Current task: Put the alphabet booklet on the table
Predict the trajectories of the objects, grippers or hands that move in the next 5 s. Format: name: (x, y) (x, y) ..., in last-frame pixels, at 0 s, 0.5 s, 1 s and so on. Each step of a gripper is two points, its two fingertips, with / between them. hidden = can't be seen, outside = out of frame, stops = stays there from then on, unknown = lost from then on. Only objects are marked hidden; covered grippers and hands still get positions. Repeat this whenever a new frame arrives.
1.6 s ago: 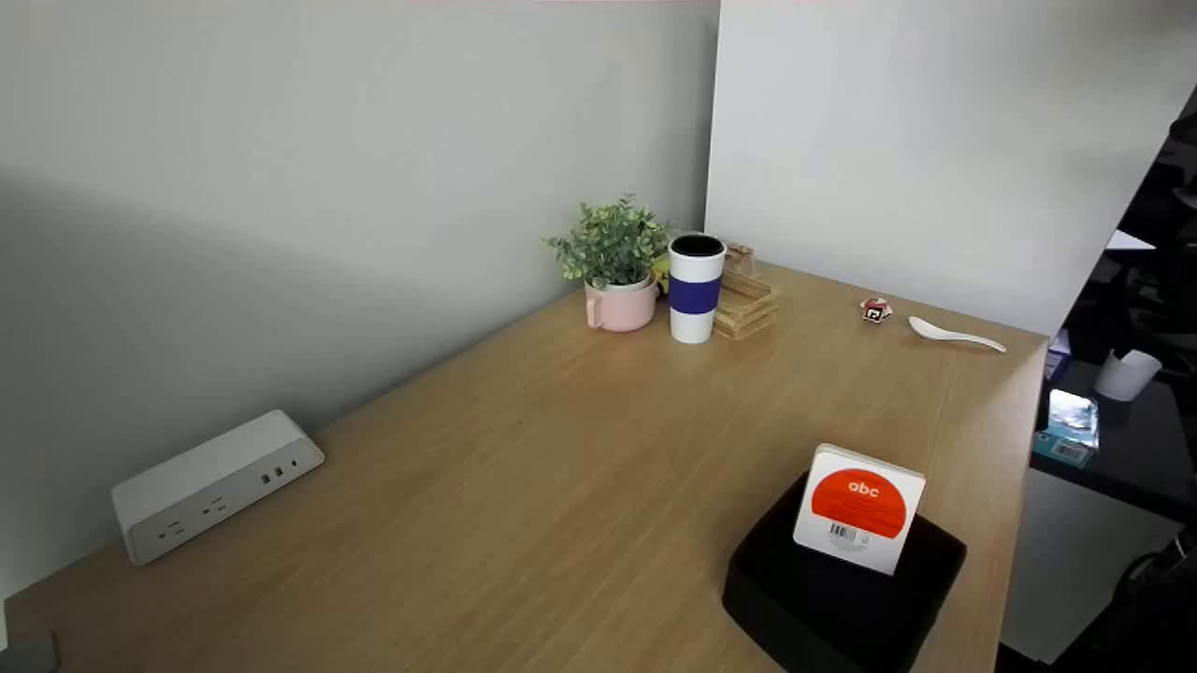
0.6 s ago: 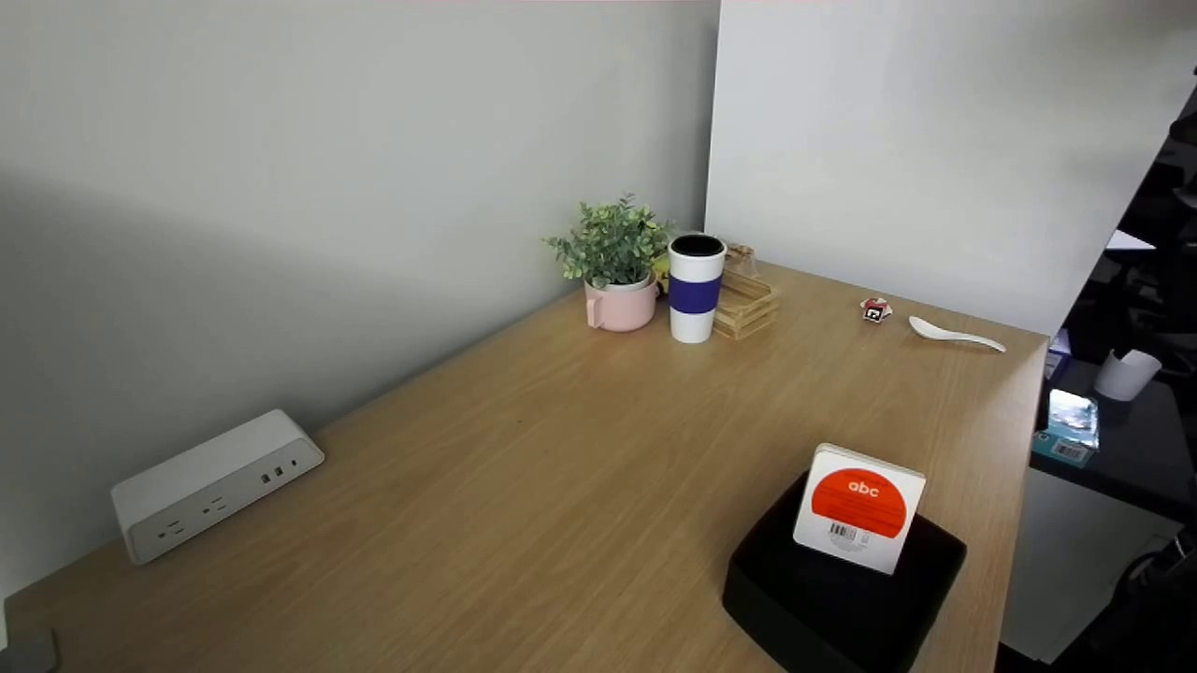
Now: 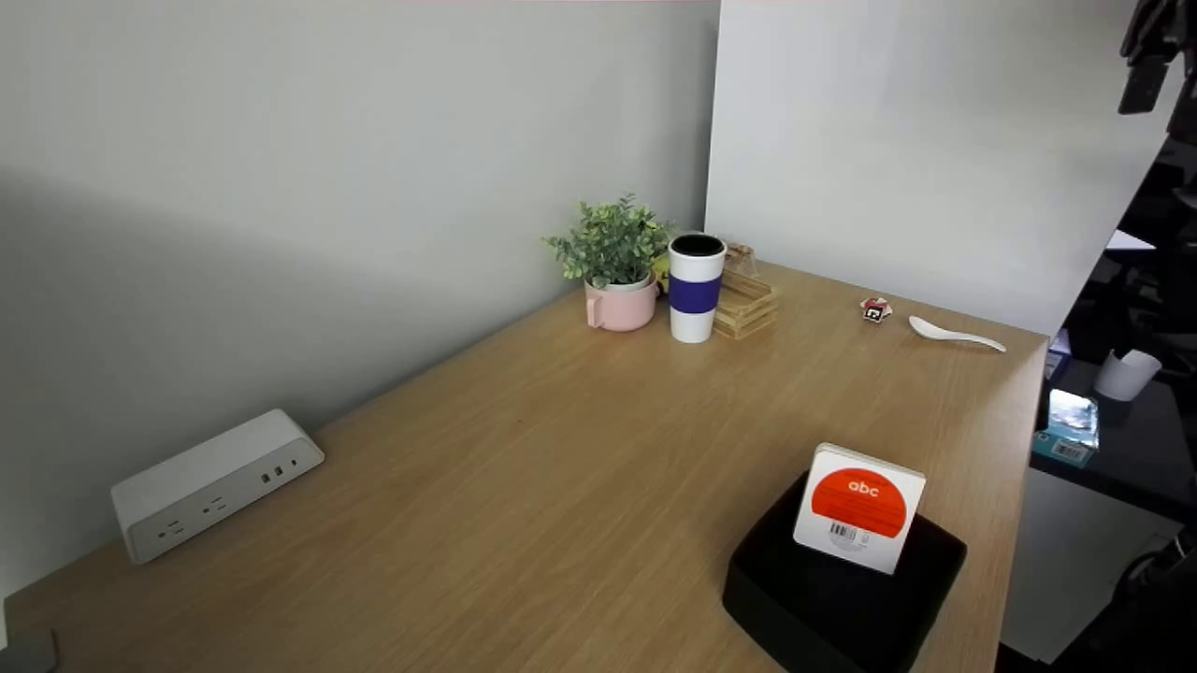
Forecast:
gripper: (1132, 112)/(1183, 130) (1096, 138)/(1167, 152) (1106, 147)/outside (1105, 150)/outside (1012, 205)/(1100, 212) (917, 272)/(1010, 274) (875, 295)/(967, 295) (840, 298)/(918, 295) (775, 303)/(813, 293) (767, 299)/(799, 285) (789, 328)/(788, 318)

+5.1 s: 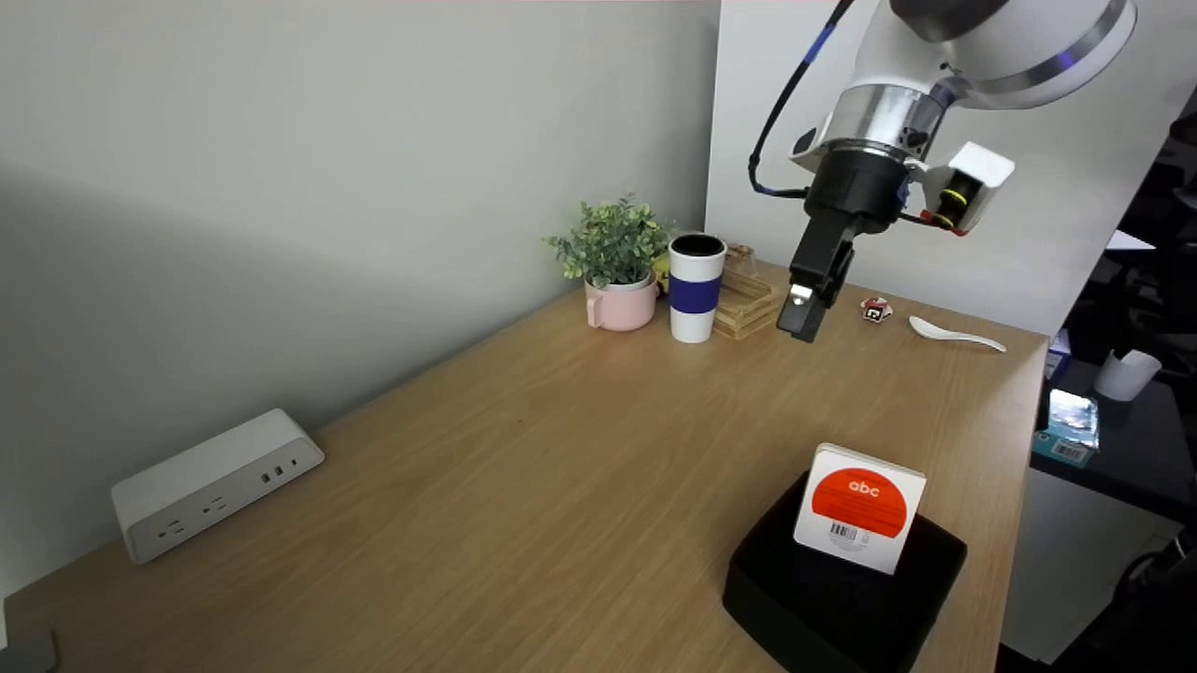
gripper: (802, 341)/(792, 336) (849, 380)/(824, 383) (851, 383)/(825, 385) (880, 419)/(843, 425) (907, 457)/(866, 472) (938, 453)/(913, 491) (934, 442)/(924, 488) (930, 442)/(901, 485) (926, 447)/(914, 494) (954, 443)/(980, 499) (955, 440)/(992, 496)

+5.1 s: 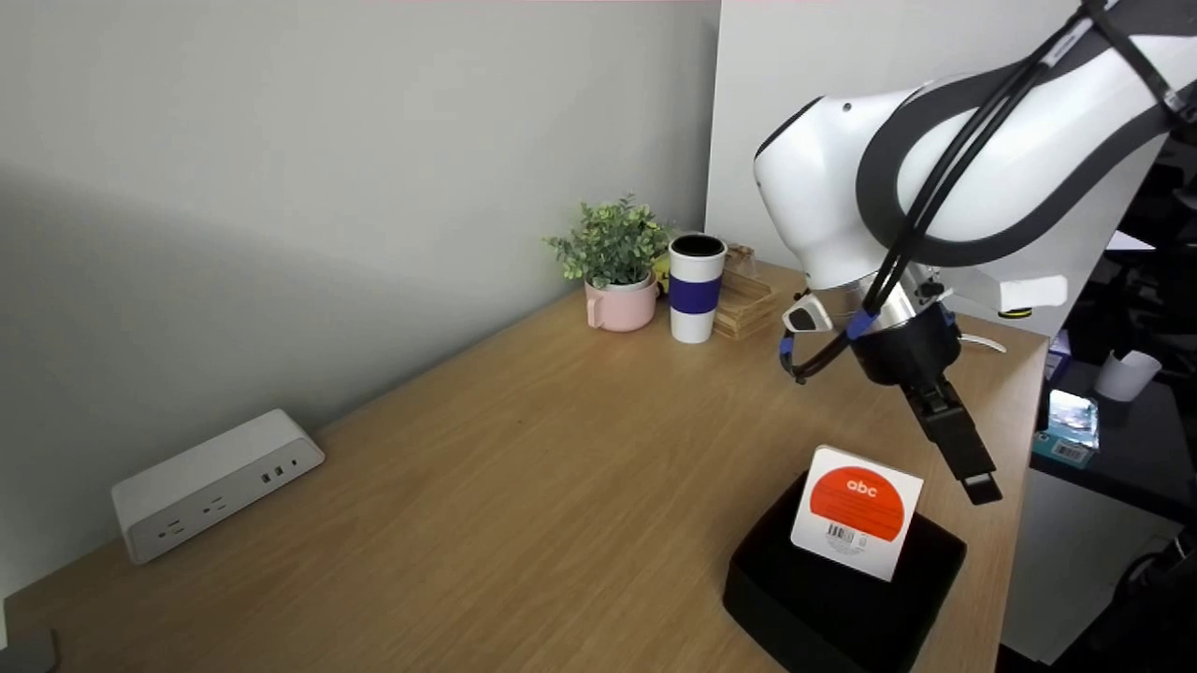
white and red alphabet booklet: (857, 512) (857, 512) (857, 512) (857, 512) (857, 514) (856, 517) (855, 518) (849, 524) (841, 525) (870, 521) (910, 524)
gripper: (950, 441)/(986, 497) (890, 452)/(928, 505) (857, 468)/(896, 519) (852, 469)/(891, 518) (858, 481)/(885, 516) (867, 498)/(874, 506) (868, 499)/(873, 506) (864, 504)/(869, 511) (852, 504)/(857, 513) (886, 500)/(891, 510) (939, 505)/(943, 515)

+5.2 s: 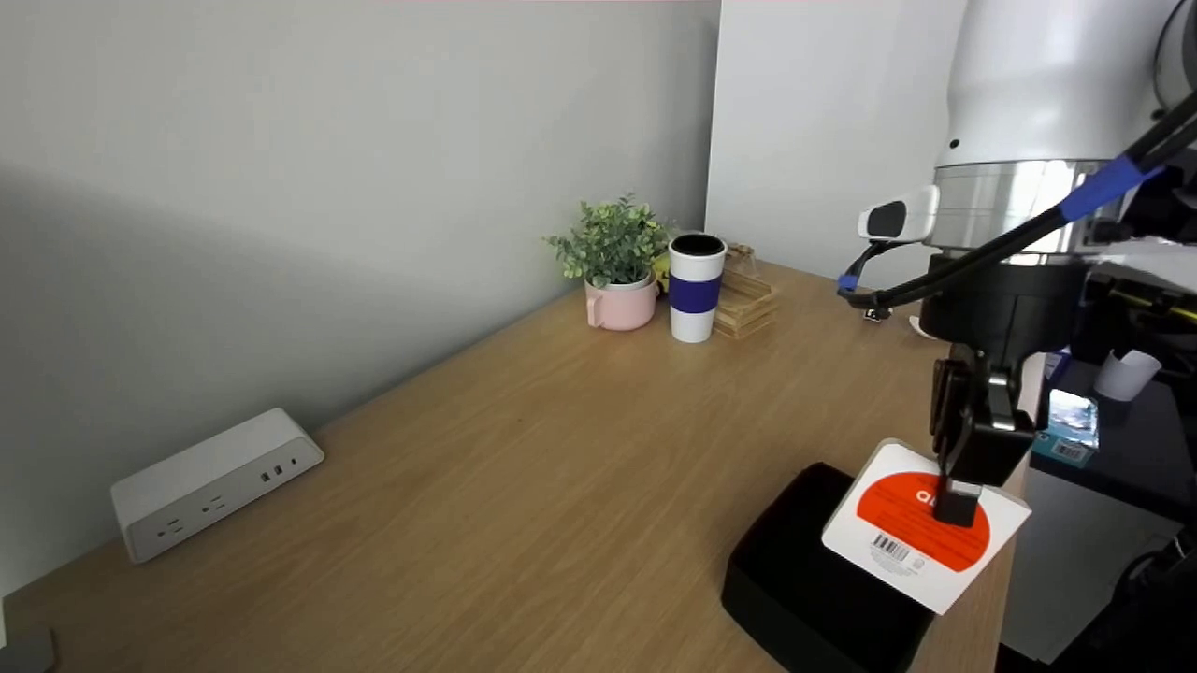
white and red alphabet booklet: (924, 525) (922, 518) (896, 471) (961, 450) (1002, 439) (1026, 419) (1048, 388) (1027, 378) (1015, 373) (1012, 376) (998, 381)
gripper: (946, 507)/(949, 517) (944, 502)/(948, 512) (918, 461)/(916, 469) (963, 421)/(954, 426) (1025, 431)/(1015, 437) (1035, 419)/(1026, 426) (1079, 375)/(1074, 386) (1036, 359)/(1039, 370) (1032, 358)/(1036, 368) (1034, 358)/(1040, 368) (1016, 360)/(1025, 366)

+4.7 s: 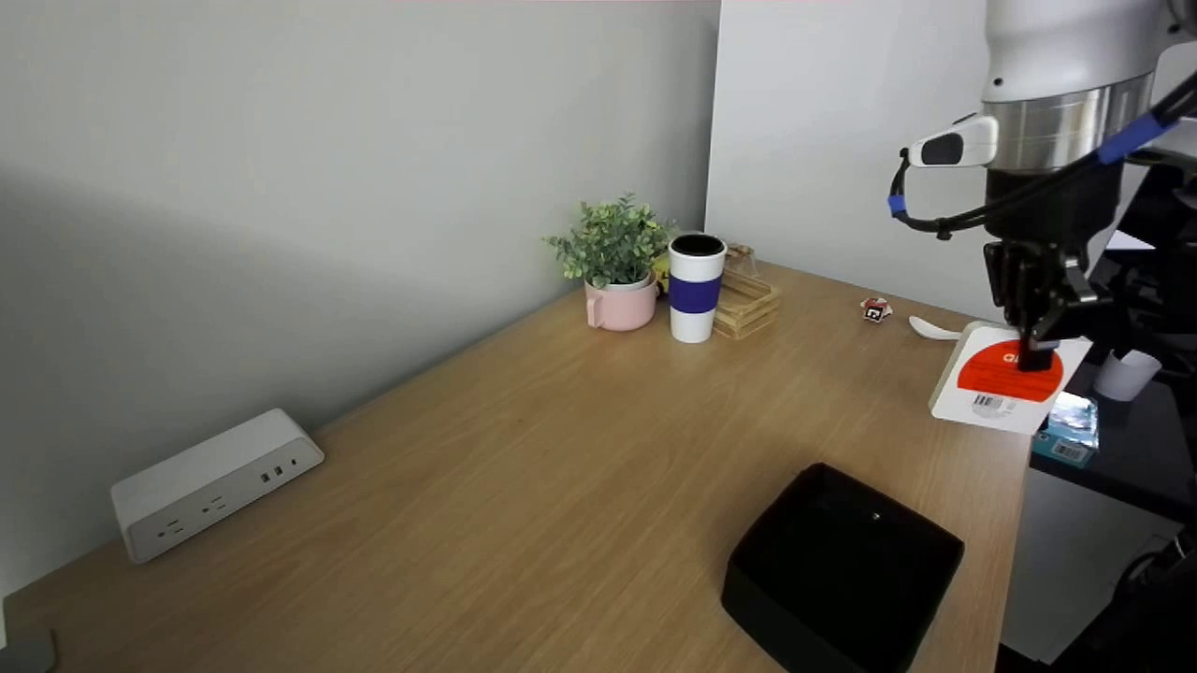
white and red alphabet booklet: (1006, 378) (990, 385) (940, 382) (917, 372) (915, 355) (909, 344) (892, 351) (884, 352) (875, 353) stops
gripper: (1023, 359)/(1031, 366) (1003, 364)/(1012, 370) (961, 372)/(965, 377) (916, 352)/(916, 355) (929, 340)/(925, 344) (929, 332)/(925, 335) (912, 340)/(908, 344) (891, 351)/(887, 353) stops

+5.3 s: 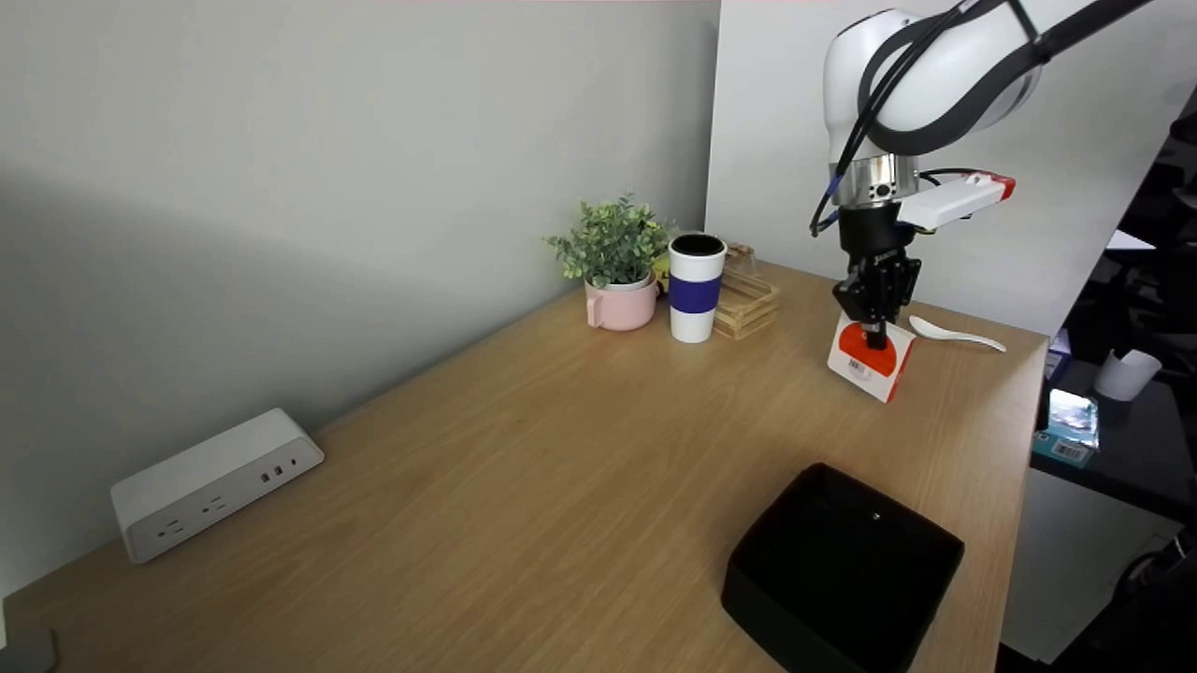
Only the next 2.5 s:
gripper: (886, 346)/(879, 350) (889, 345)/(878, 351) (898, 330)/(866, 349) (900, 273)/(863, 295) (919, 252)/(884, 274) (916, 254)/(881, 276)

